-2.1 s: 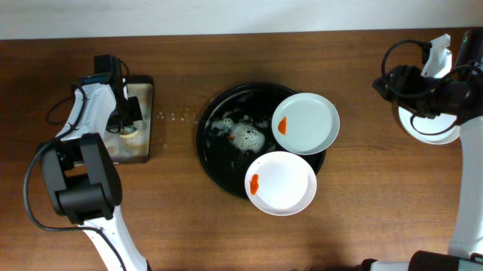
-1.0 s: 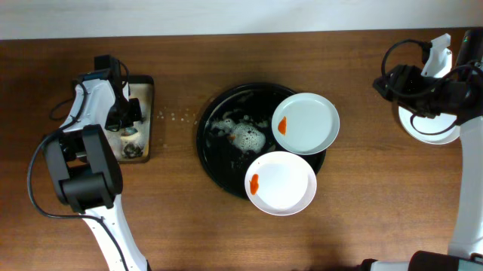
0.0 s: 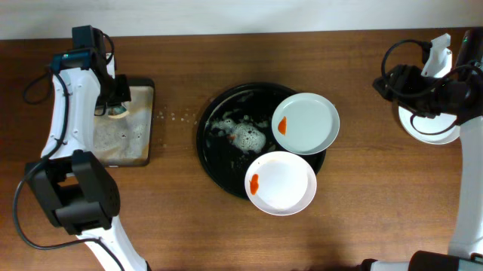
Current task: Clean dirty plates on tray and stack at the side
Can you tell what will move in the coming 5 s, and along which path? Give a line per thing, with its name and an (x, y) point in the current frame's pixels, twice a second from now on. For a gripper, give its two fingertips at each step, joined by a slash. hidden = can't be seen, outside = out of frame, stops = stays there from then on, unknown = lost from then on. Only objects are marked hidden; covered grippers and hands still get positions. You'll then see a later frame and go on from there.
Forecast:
yellow-green sponge: (118, 112) (209, 92) (273, 103) (283, 118) (269, 121) (261, 123) (264, 123) (267, 127) (261, 141) (254, 129) (249, 123)
pale grey plate: (306, 123) (306, 123) (306, 123) (300, 123) (290, 123) (284, 123) (283, 125) (281, 127) (281, 128) stops
pinkish white plate: (281, 183) (281, 183) (281, 183) (279, 184) (275, 185) (273, 185) (272, 187) (270, 189) (269, 189) stops
robot's left gripper: (118, 103)/(118, 103) (215, 88)/(215, 88) (284, 107)/(284, 107) (284, 126)/(284, 126) (266, 127)/(266, 127) (265, 116)/(265, 116) (265, 117)/(265, 117) (271, 122)/(271, 122) (259, 133)/(259, 133) (249, 121)/(249, 121) (250, 115)/(250, 115)
robot's right gripper: (374, 83)/(391, 92) (371, 88)/(388, 97) (339, 122)/(351, 128) (338, 122)/(351, 127) (327, 121)/(340, 125) (316, 127)/(326, 129) (310, 133)/(315, 134) (311, 134)/(311, 135) stops

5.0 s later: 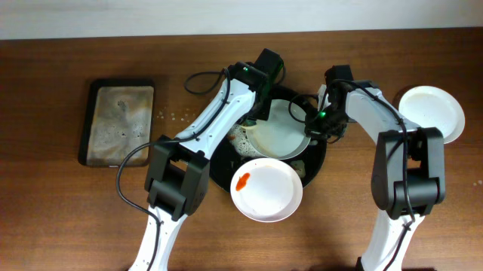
yellow-green sponge: (249, 123) (246, 122) (244, 121) (240, 121) (234, 121) (229, 121) (236, 121) (254, 122) (271, 123) (278, 126) (267, 131)
pale grey plate: (278, 129) (278, 130) (278, 130) (281, 130) (292, 126) (303, 123) (305, 114) (298, 120) (292, 125) stops
robot's left gripper: (250, 115)/(250, 115) (266, 127)/(266, 127) (255, 131)/(255, 131) (241, 113)/(241, 113) (228, 113)/(228, 113) (229, 113)/(229, 113) (229, 112)/(229, 112) (246, 113)/(246, 113) (272, 112)/(272, 112) (280, 124)/(280, 124) (265, 127)/(265, 127)
robot's right gripper: (309, 136)/(309, 136) (309, 136)/(310, 136) (309, 136)/(309, 136) (310, 137)/(310, 137) (333, 119)/(334, 119) (334, 107)/(334, 107) (332, 96)/(333, 96) (327, 114)/(327, 114) (323, 119)/(323, 119) stops

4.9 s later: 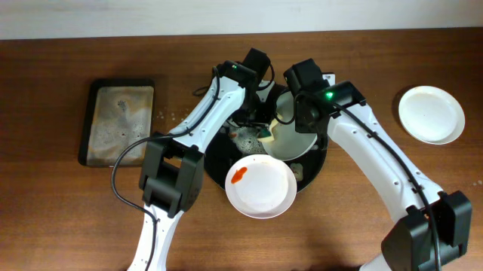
yellow-green sponge: (268, 131) (263, 132) (262, 132) (264, 138) (261, 137) (251, 131) (242, 124) (235, 120) (232, 119) stops
pale grey plate: (291, 126) (289, 127) (281, 129) (283, 128) (284, 127) (289, 118) (295, 108) (301, 101) (308, 98) (314, 100) (312, 117)
pinkish white plate: (261, 187) (261, 187) (260, 187) (255, 186) (249, 185) stops
robot's left gripper: (267, 127)/(267, 127) (263, 128)/(263, 128) (266, 127)/(266, 127) (262, 137)/(262, 137) (257, 132)/(257, 132) (240, 118)/(240, 118) (238, 112)/(238, 112) (232, 110)/(232, 110) stops
robot's right gripper: (321, 120)/(321, 120) (319, 121)/(319, 121) (312, 125)/(312, 125) (313, 124)/(313, 124) (312, 126)/(312, 126) (313, 126)/(313, 126) (333, 97)/(333, 97) (326, 83)/(326, 83) (324, 79)/(324, 79) (321, 81)/(321, 81) (339, 107)/(339, 107)

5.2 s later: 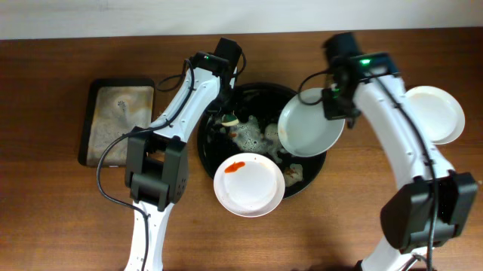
yellow-green sponge: (229, 120) (229, 120) (229, 120) (230, 120) (234, 122) (238, 125) (238, 129) (237, 134) (212, 136) (178, 136) (145, 137)
pale grey plate: (311, 123) (375, 85) (428, 107) (430, 113) stops
robot's left gripper: (230, 111)/(230, 111) (230, 111)/(230, 111) (230, 111)/(230, 111) (231, 112)/(231, 112) (232, 119)/(237, 119) (226, 107)/(237, 107) (234, 122)/(245, 123) (236, 126)/(238, 126) (218, 109)/(218, 109) (131, 115)/(131, 115) (133, 129)/(133, 129)
robot's right gripper: (345, 112)/(345, 112) (411, 98)/(411, 98) (461, 128)/(461, 128) (452, 124)/(463, 139) (385, 107)/(400, 117) (324, 124)/(340, 127) stops

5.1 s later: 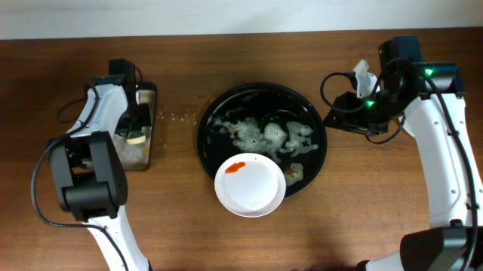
yellow-green sponge: (136, 137) (136, 131) (129, 130) (120, 115) (122, 115) (134, 113) (146, 110) (163, 112) (202, 131) (241, 150) (250, 158)
pinkish white plate: (250, 185) (250, 185) (250, 185) (250, 185) (252, 185) (257, 173) (263, 160) (267, 150) stops
robot's left gripper: (136, 129)/(136, 129) (136, 128)/(136, 128) (128, 118)/(128, 118) (121, 106)/(121, 106) (121, 106)/(121, 106) (121, 106)/(121, 106) (122, 108)/(122, 108) (178, 107)/(178, 107) (250, 129)/(250, 129) (258, 146)/(258, 146) (252, 157)/(252, 157)
robot's right gripper: (325, 123)/(341, 127) (325, 123)/(341, 127) (325, 125)/(343, 128) (285, 173)/(301, 172) (285, 188)/(291, 187) (292, 142)/(292, 142) (285, 132)/(309, 115) (305, 134)/(336, 137) (301, 153)/(313, 157) (296, 156)/(301, 158) (297, 157)/(299, 158)

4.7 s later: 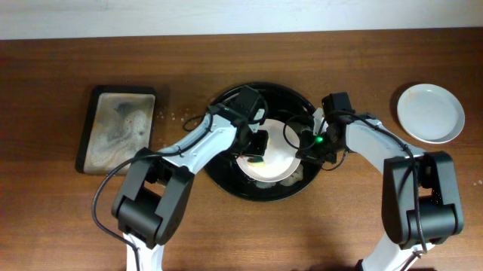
yellow-green sponge: (257, 158) (246, 158) (237, 154) (232, 146) (242, 150) (247, 153) (238, 141) (234, 133) (232, 134) stops
pinkish white plate: (269, 151) (268, 151) (268, 151) (267, 151) (268, 152) (268, 152) (268, 152) (274, 151) (287, 141) (300, 130) (305, 130)
robot's left gripper: (258, 153)/(258, 153) (245, 154)/(245, 154) (235, 144)/(235, 144) (233, 138)/(233, 138) (259, 145)/(259, 145) (245, 146)/(245, 146) (230, 124)/(230, 124) stops
robot's right gripper: (297, 157)/(300, 158) (297, 158)/(299, 158) (297, 159)/(299, 159) (298, 159)/(299, 159) (298, 159)/(299, 159) (298, 159)/(299, 159) (298, 159)/(299, 159) (307, 162)/(307, 162) (329, 137)/(329, 137) (330, 127)/(330, 127) (329, 120)/(329, 120)

